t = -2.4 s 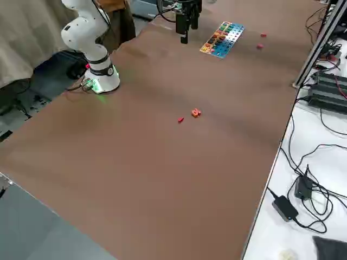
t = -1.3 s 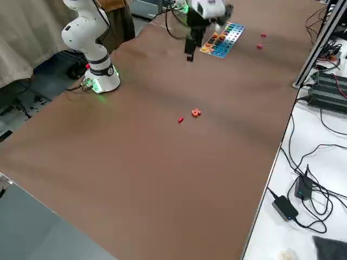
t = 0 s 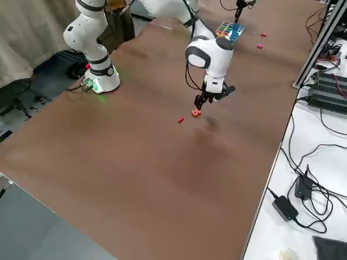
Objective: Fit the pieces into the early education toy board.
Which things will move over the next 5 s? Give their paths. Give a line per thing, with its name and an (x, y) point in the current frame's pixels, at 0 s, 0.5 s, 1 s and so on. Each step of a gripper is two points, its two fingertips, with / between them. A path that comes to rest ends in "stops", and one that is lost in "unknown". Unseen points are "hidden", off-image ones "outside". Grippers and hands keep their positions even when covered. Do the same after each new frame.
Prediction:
blue puzzle board: (222, 40) (221, 42) (220, 45) (219, 47) (216, 51) (212, 56) (209, 60) (208, 63) (207, 65) stops
left gripper: (197, 110)/(200, 107) (196, 112)/(199, 108) (194, 113)/(199, 109) (192, 115)/(198, 110) (193, 115)/(198, 110) stops
right gripper: (235, 24)/(236, 23) (234, 27)/(235, 25) (232, 29)/(233, 28) (231, 32)/(232, 31) (227, 36)/(228, 35) (224, 40)/(225, 39) (221, 44)/(222, 43) (221, 46)/(222, 45) (222, 48)/(223, 46) (228, 46)/(229, 45) (243, 39)/(245, 37)

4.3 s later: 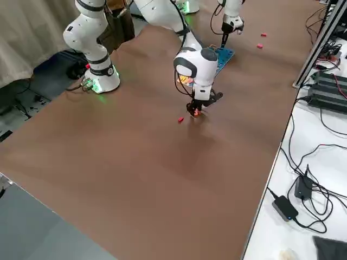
orange-red number piece: (196, 113) (197, 111) (198, 110) (198, 100) (197, 89) (197, 79) stops
pink block piece: (260, 47) (260, 47) (260, 47) (260, 47) (260, 47) (260, 47) (260, 47) (260, 47) (260, 47) (259, 44) (258, 38)
left gripper: (194, 116)/(198, 112) (194, 115)/(198, 110) (195, 113)/(199, 109) (195, 103)/(199, 99) (195, 91)/(198, 87) (195, 81)/(198, 77) stops
right gripper: (222, 49)/(223, 48) (237, 42)/(239, 40) (252, 34)/(254, 32) (256, 38)/(259, 35) (258, 43)/(260, 41) (259, 48)/(261, 45) (259, 48)/(261, 45) (259, 48)/(261, 45) (259, 48)/(261, 45) (258, 45)/(260, 43) (257, 39)/(259, 37)

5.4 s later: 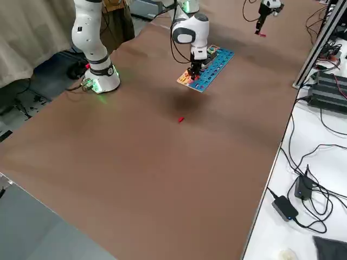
pink block piece: (258, 33) (240, 37) (224, 40) (217, 44) (214, 46) stops
right gripper: (256, 34)/(259, 32) (239, 38)/(241, 36) (223, 41)/(225, 39) (216, 45)/(218, 43) (212, 47)/(215, 45) stops

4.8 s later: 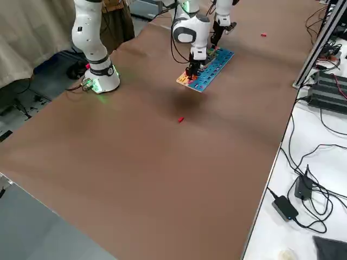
left gripper: (190, 80)/(194, 76) (189, 82)/(192, 78) (188, 84)/(191, 80) (186, 88)/(189, 84) (183, 104)/(186, 100) (179, 117)/(183, 114) (179, 119)/(183, 115) stops

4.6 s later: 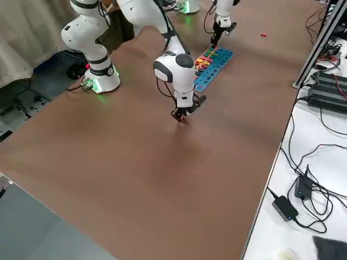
red bar piece: (182, 119) (182, 119) (182, 119) (181, 119) (181, 119) (181, 119) (181, 119) (181, 119) (185, 104) (189, 96) (193, 90)
left gripper: (179, 121)/(183, 116) (179, 122)/(183, 117) (179, 122)/(183, 118) (179, 122)/(183, 118) (178, 122)/(183, 118) (179, 122)/(183, 118) (179, 122)/(182, 118) (179, 121)/(182, 118) (183, 107)/(187, 103) (187, 99)/(191, 95) (191, 92)/(195, 88)
right gripper: (212, 48)/(214, 46) (212, 48)/(214, 46) (213, 49)/(215, 47) (213, 48)/(215, 46) (213, 48)/(215, 46) (219, 45)/(221, 43) (225, 42)/(227, 40) (232, 39)/(233, 37) (253, 30)/(255, 28) (259, 31)/(261, 29) (261, 34)/(263, 31)

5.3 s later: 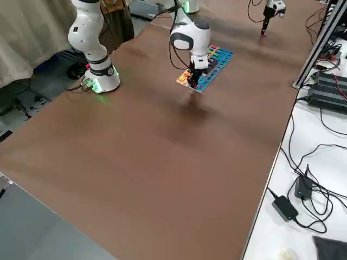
small red piece: (264, 35) (264, 35) (264, 35) (265, 34) (253, 34) (237, 35) (230, 39) (224, 44) (222, 47) (220, 49) (220, 50)
right gripper: (262, 35)/(264, 33) (262, 36)/(264, 34) (263, 35)/(264, 34) (264, 34)/(266, 33) (252, 35)/(254, 33) (236, 36)/(238, 34) (228, 40)/(230, 38) (223, 45)/(225, 43) (220, 48)/(222, 46) (219, 49)/(221, 47) (219, 50)/(221, 49)

